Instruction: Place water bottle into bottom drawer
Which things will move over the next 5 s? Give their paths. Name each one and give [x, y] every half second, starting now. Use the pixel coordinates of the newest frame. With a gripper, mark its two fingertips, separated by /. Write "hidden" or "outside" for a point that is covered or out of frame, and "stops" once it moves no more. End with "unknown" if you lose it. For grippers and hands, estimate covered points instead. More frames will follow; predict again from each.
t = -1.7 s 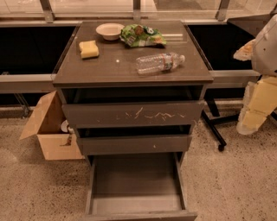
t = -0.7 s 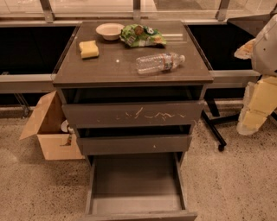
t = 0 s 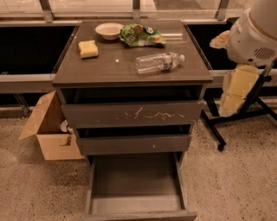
clear plastic water bottle: [159, 63] [159, 63] [159, 63] [159, 63] [159, 63] [159, 63] [159, 63] [159, 63] [160, 64] [162, 68] [158, 65]
robot gripper with yellow fingers: [224, 114]/[211, 45] [205, 104]/[192, 41] [198, 101]/[185, 40] [190, 96]/[177, 38] [183, 92]/[168, 38] [176, 89]/[159, 40] [171, 87]/[155, 42] [166, 86]/[154, 47] [158, 82]/[151, 56] [156, 79]/[151, 60] [152, 76]/[148, 58]

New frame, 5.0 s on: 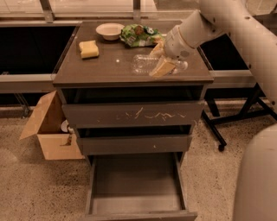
clear plastic water bottle: [158, 65] [151, 74] [144, 82] [135, 95] [129, 117] [126, 132] [127, 142] [128, 157] [129, 175] [128, 183] [129, 188]
robot gripper with yellow fingers: [152, 76]/[148, 58] [145, 84]/[142, 66] [137, 92]/[135, 73] [128, 106]/[126, 87] [122, 126]/[120, 109] [119, 142]/[117, 126] [120, 151]/[118, 135] [121, 166]/[120, 150] [122, 183]/[121, 168] [121, 191]/[121, 176] [122, 196]/[122, 180]

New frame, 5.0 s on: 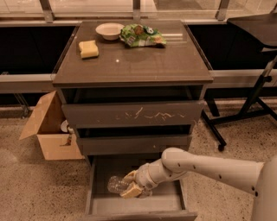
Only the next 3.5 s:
clear plastic water bottle: [129, 188] [135, 190] [139, 190] [141, 189] [145, 189] [143, 189] [141, 190] [140, 190]
robot gripper with yellow fingers: [122, 196]/[122, 180] [129, 198]/[129, 183] [134, 197]/[133, 184] [137, 195]/[137, 183] [140, 194]/[141, 182] [142, 196]/[144, 179] [143, 198]/[147, 176] [145, 199]/[148, 174]

